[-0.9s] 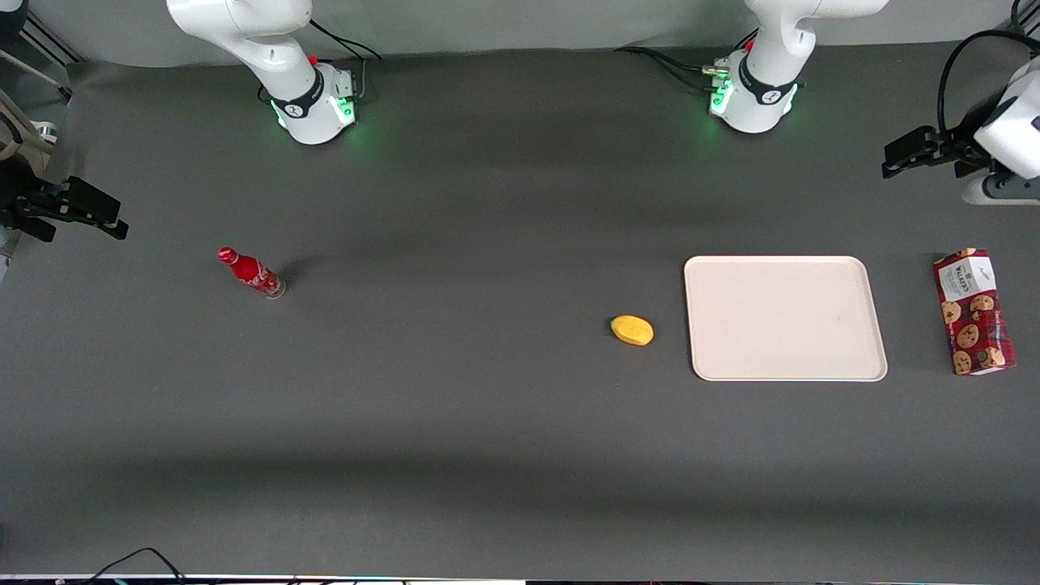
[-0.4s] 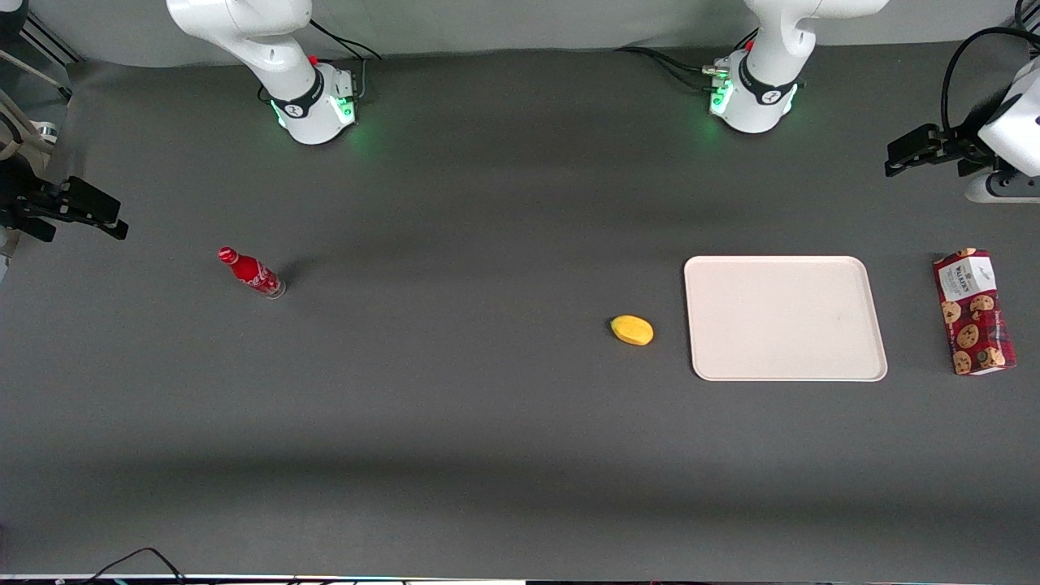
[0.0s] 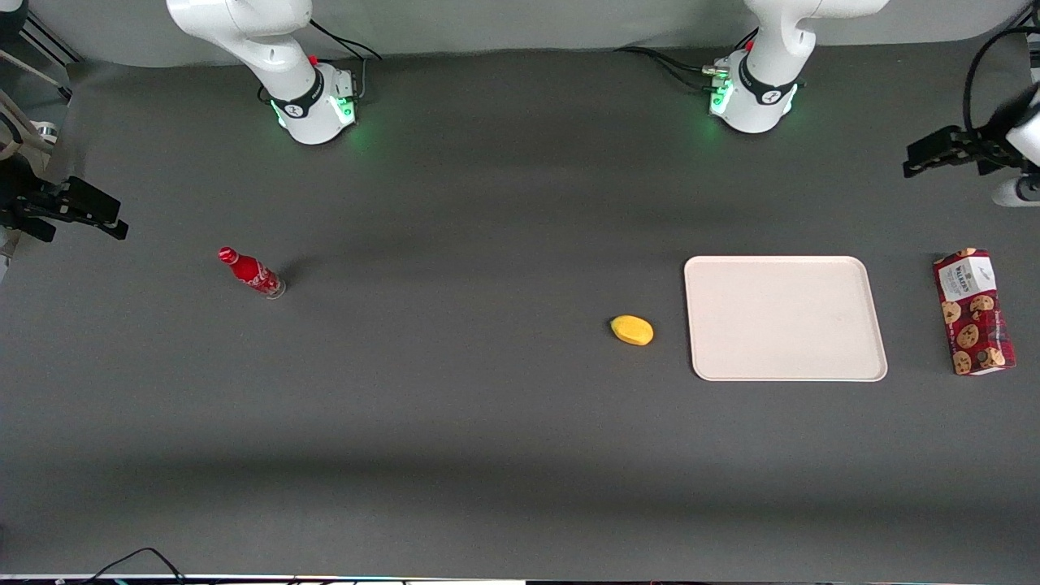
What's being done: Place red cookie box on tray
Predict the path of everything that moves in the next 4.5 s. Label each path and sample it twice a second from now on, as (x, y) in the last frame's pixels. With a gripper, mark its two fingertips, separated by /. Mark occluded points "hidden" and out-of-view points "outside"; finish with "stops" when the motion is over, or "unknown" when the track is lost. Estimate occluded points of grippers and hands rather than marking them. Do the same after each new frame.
red cookie box: (973, 312) (973, 312) (973, 312) (973, 312) (975, 312) (1013, 302) (1037, 274) (988, 287) (932, 304) (877, 321)
gripper: (908, 172)/(977, 170) (1013, 233)/outside (1025, 289)/outside (968, 306)/(1018, 314) (960, 306)/(986, 310) (999, 300)/(1003, 301) outside (957, 298)/(961, 298) (878, 316)/(881, 316) (870, 308)/(907, 311)

